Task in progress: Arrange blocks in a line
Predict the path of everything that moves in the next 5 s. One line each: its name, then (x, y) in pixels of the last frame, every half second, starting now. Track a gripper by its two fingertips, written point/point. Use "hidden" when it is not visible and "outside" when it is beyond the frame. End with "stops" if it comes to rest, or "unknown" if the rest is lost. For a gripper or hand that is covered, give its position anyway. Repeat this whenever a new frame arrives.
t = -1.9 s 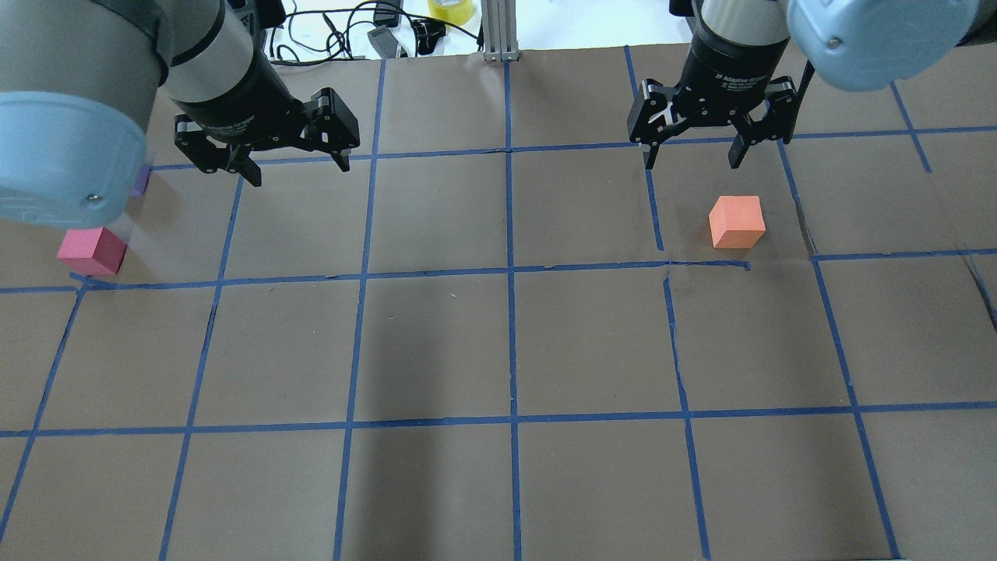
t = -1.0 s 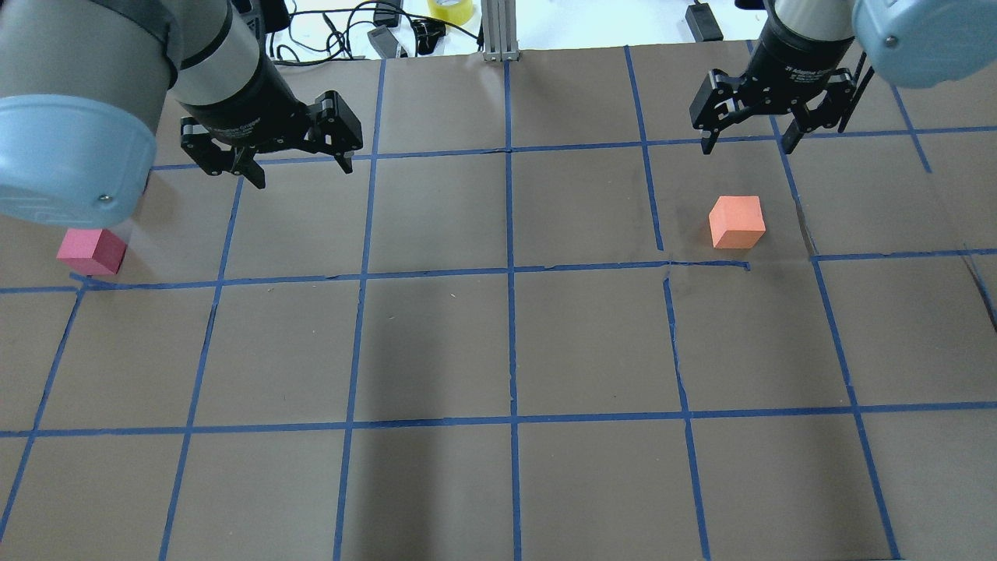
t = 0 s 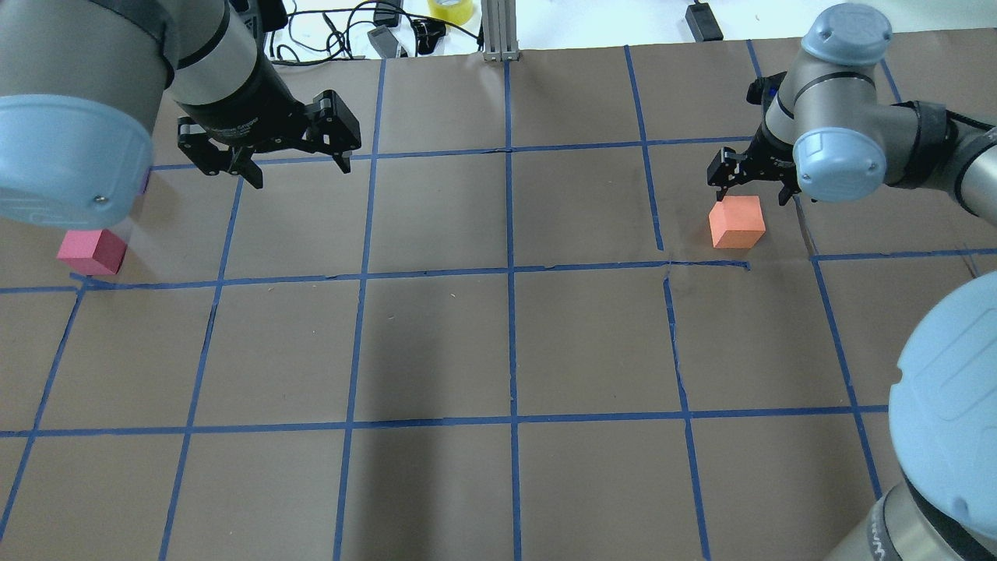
orange block: (737, 221) (737, 221) (733, 221) (636, 217) (543, 213) (499, 210) (490, 218) stops
robot's left gripper: (264, 178)/(343, 163) (262, 178)/(342, 163) (262, 180)/(342, 165) (262, 180)/(342, 165) (264, 181)/(343, 166) (262, 180)/(342, 165) (261, 179)/(341, 163) (262, 180)/(341, 165) (263, 182)/(343, 167) (273, 196)/(350, 182) (308, 201)/(375, 190)
robot's right gripper: (723, 195)/(780, 199) (718, 211)/(767, 216) (720, 217)/(754, 219) (646, 205)/(680, 205) (527, 205)/(559, 208) (484, 206)/(514, 209) (476, 214)/(507, 215) (474, 216)/(505, 217) (473, 216)/(509, 217) (468, 192)/(522, 194) (585, 166)/(647, 165)

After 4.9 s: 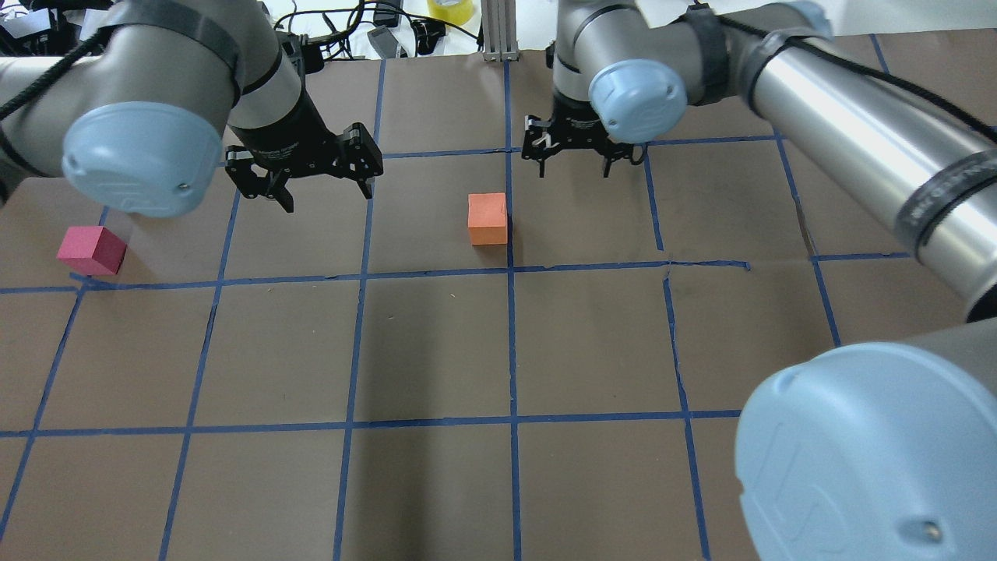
orange block: (488, 218) (488, 218) (488, 218) (488, 218) (488, 218) (483, 217) (424, 211) (305, 199) (191, 191) (129, 192) (115, 188)
robot's left gripper: (295, 203)/(366, 190) (348, 192)/(406, 184) (447, 186)/(501, 182) (465, 199)/(517, 202) (455, 206)/(507, 208) (460, 218)/(501, 219) (437, 200)/(467, 198) (296, 181)/(325, 172) (179, 194)/(209, 185) (109, 193)/(142, 186) (95, 186)/(130, 184)
robot's right gripper: (551, 170)/(610, 171) (626, 160)/(702, 158) (638, 158)/(722, 155) (641, 166)/(725, 162) (644, 169)/(727, 165) (647, 166)/(731, 162) (653, 165)/(739, 160) (663, 173)/(751, 168) stops

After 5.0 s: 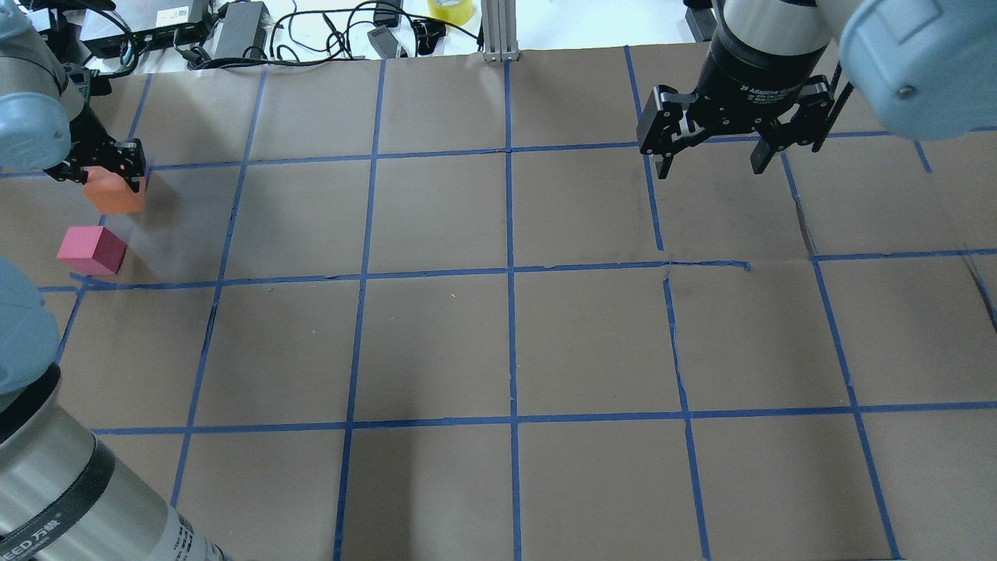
orange block: (115, 189) (94, 184) (79, 177) (79, 184) (85, 191) (98, 200) (108, 207) stops
robot's left gripper: (96, 187)/(130, 185) (75, 179)/(108, 183) (63, 173)/(94, 174) (62, 180)/(93, 180) (66, 189)/(96, 188) (83, 198)/(112, 196) (92, 206)/(120, 204) (94, 207)/(122, 206) (94, 208)/(122, 207) (92, 207)/(120, 207) (79, 204)/(124, 204)

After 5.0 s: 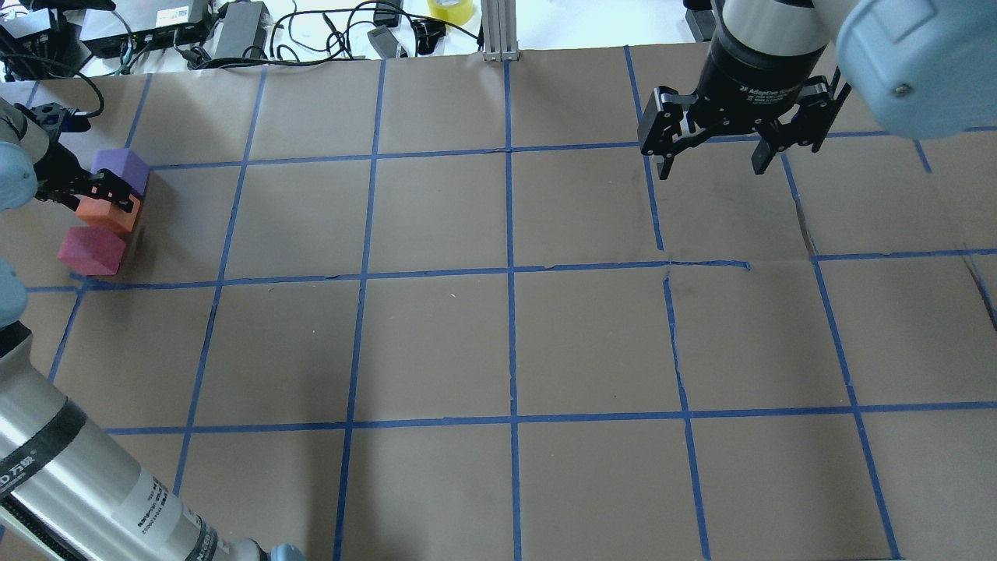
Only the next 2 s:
robot's left gripper: (80, 205)/(124, 204) (57, 174)/(110, 175) outside/(50, 162) outside/(53, 160) (159, 137)/(241, 130)

